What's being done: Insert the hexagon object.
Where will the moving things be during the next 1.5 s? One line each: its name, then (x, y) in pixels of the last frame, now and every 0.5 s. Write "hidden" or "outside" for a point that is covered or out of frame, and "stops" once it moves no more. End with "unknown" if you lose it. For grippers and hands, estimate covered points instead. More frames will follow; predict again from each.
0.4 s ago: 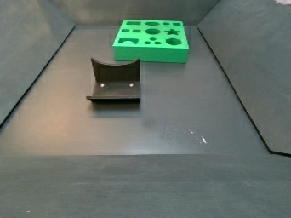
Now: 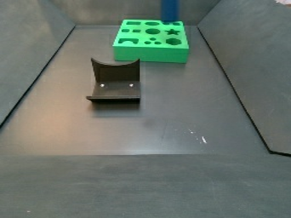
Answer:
blue hexagonal peg: (170, 10) (180, 20) (179, 21) (177, 21)

